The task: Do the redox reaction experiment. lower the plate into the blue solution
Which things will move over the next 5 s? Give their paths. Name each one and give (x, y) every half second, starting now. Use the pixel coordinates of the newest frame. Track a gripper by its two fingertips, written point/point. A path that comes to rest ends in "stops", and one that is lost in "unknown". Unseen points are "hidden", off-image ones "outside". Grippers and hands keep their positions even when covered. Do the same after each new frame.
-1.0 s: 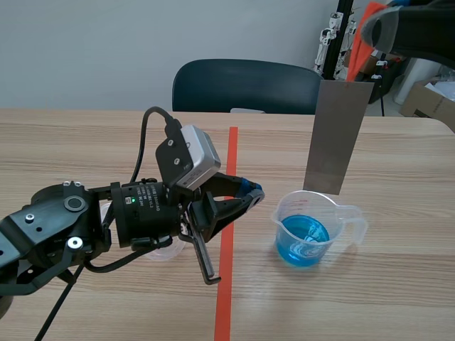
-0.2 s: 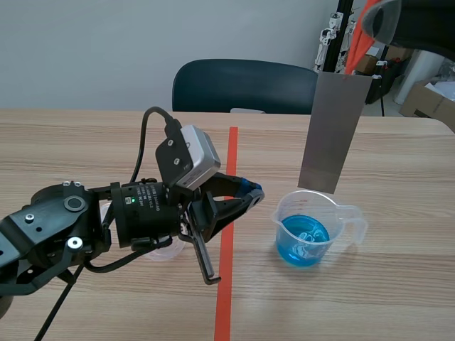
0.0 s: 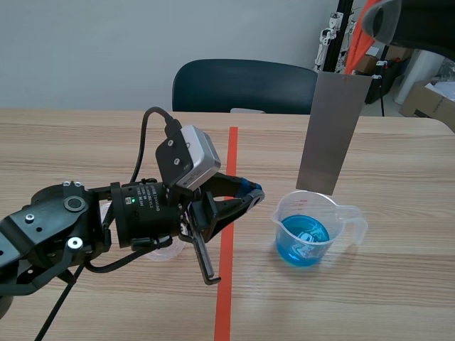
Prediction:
grey metal plate with orange tab: (331, 128) (331, 126) (328, 131) (327, 134) (327, 144) (327, 154) (325, 165) (318, 173) (314, 183) (311, 195) (310, 205)
robot's left gripper: (259, 196)/(259, 196) (230, 204)/(239, 225) (163, 217)/(184, 274) (96, 247)/(120, 329) (53, 280)/outside (33, 294)/outside (32, 320)/outside (35, 317)/outside (33, 313)/outside stops
robot's right gripper: (378, 12)/(378, 12) (379, 10)/(379, 10) (378, 16)/(378, 16) (374, 22)/(374, 21) (357, 50)/(357, 50) (357, 62)/(357, 61) (357, 80)/(357, 79) (346, 92)/(347, 91) (338, 107)/(339, 106) (332, 121)/(332, 120) (327, 137)/(328, 137)

